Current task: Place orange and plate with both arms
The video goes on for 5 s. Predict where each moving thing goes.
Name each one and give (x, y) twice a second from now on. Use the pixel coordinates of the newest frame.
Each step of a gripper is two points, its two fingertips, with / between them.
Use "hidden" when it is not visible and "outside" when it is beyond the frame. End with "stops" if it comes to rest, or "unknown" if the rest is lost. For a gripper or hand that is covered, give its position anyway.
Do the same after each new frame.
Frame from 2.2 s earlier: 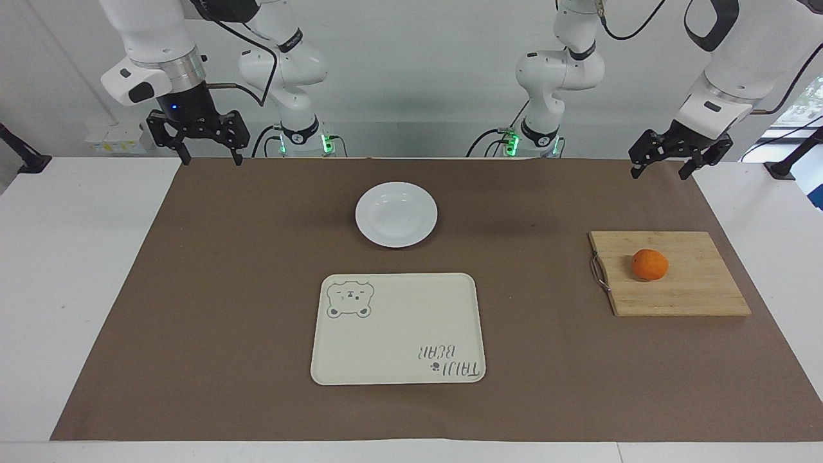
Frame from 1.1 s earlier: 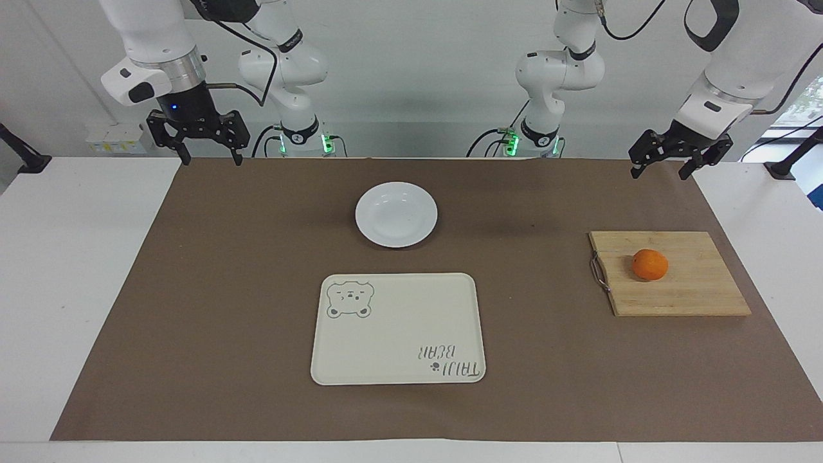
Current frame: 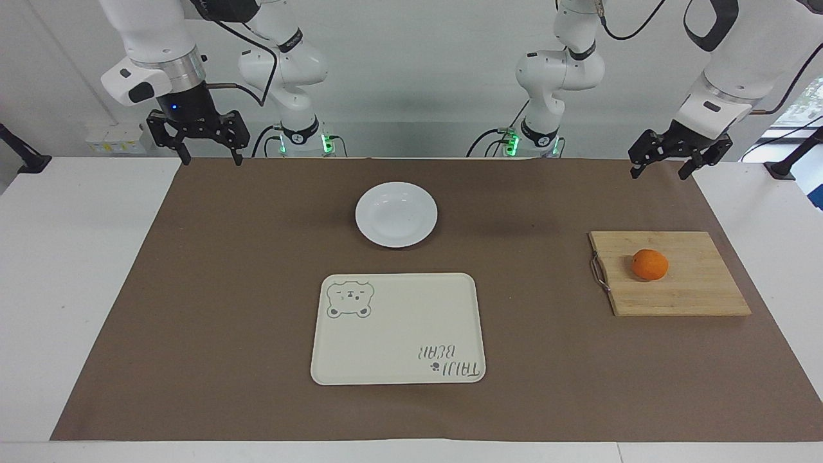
orange: (649, 265) (649, 265) (649, 265) (649, 265) (649, 265) (650, 265) (654, 264) (660, 263) (667, 235) (660, 210) (617, 195)
robot's left gripper: (637, 175)/(682, 175) (646, 180)/(690, 180) (665, 202)/(709, 203) (660, 234)/(701, 237) (649, 257)/(687, 262) (640, 263)/(676, 267) (635, 267)/(664, 270) (643, 267)/(672, 268) (652, 238)/(683, 240) (641, 207)/(676, 210) (599, 195)/(634, 196)

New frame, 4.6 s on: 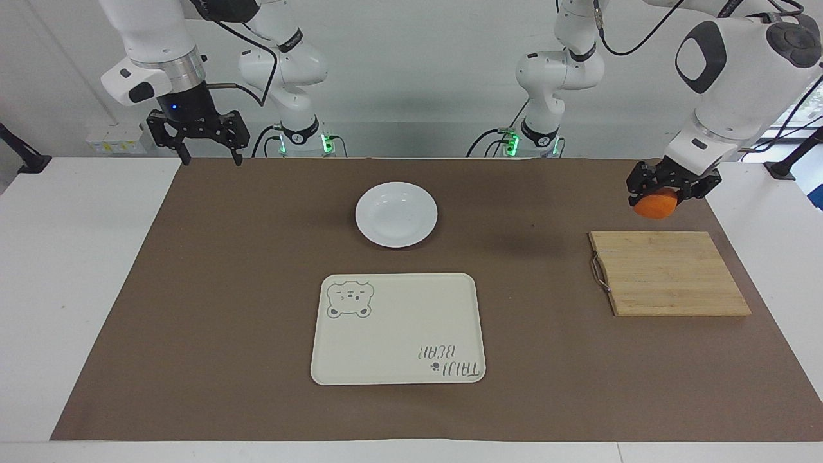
orange: (656, 203) (600, 192) (532, 193) (466, 199) (419, 208) (400, 210) stops
robot's left gripper: (635, 203)/(670, 205) (579, 194)/(614, 194) (513, 194)/(545, 192) (450, 203)/(479, 201) (403, 215)/(429, 212) (383, 216)/(412, 213) (407, 218)/(441, 213) (477, 239)/(514, 236) (559, 221)/(598, 224) (608, 191)/(652, 195) (626, 180)/(671, 182)
robot's right gripper: (189, 161)/(238, 162) (189, 161)/(238, 162) (189, 161)/(238, 162) (189, 161)/(238, 162) (189, 161)/(238, 162) (189, 161)/(238, 162) (189, 161)/(238, 162) (190, 161)/(238, 162) (227, 177)/(270, 173) (295, 209)/(327, 199) (334, 226)/(360, 213)

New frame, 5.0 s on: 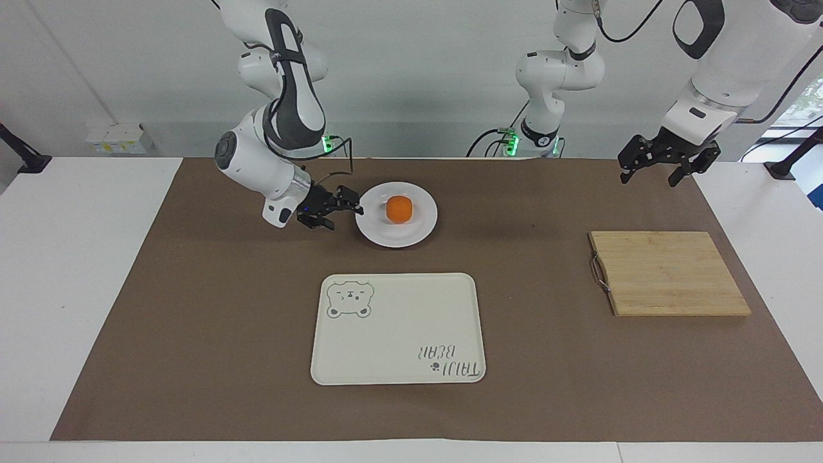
orange: (399, 210) (399, 210) (399, 210) (399, 210) (402, 210) (411, 216) (417, 232) (425, 259) (431, 300) (429, 318) (425, 314)
white plate: (396, 213) (396, 213) (396, 213) (396, 214) (399, 215) (405, 222) (410, 240) (415, 267) (417, 305) (415, 323) (411, 322)
robot's right gripper: (334, 226)/(361, 213) (349, 231)/(372, 216) (353, 226)/(375, 212) (363, 223)/(371, 217) (369, 220)/(370, 219) (373, 226)/(375, 224) (378, 238)/(379, 236) (378, 263)/(379, 262) (378, 305)/(380, 304) (377, 316)/(379, 315) (374, 315)/(376, 314)

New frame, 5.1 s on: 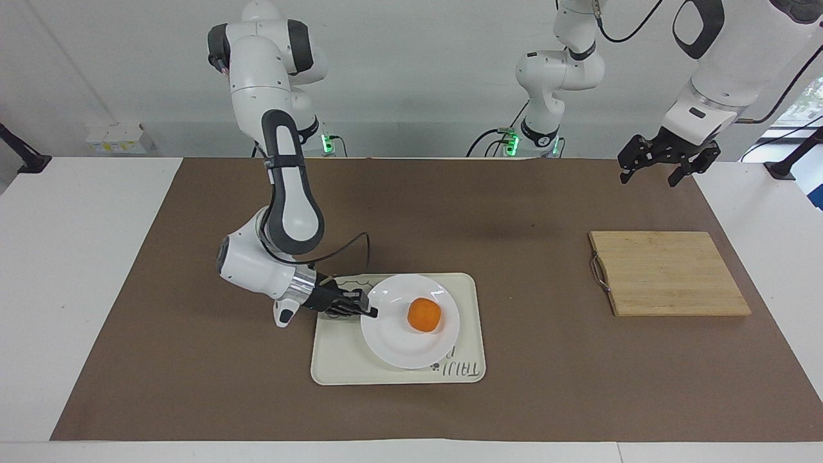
robot's right gripper: (372, 315)/(375, 314) (349, 316)/(372, 308) (293, 303)/(333, 295) (242, 267)/(288, 263) (206, 211)/(255, 209) (181, 182)/(229, 182) (194, 167)/(240, 168) (202, 166)/(248, 166) (197, 163)/(243, 164) (195, 151)/(241, 152) (194, 149)/(241, 149)

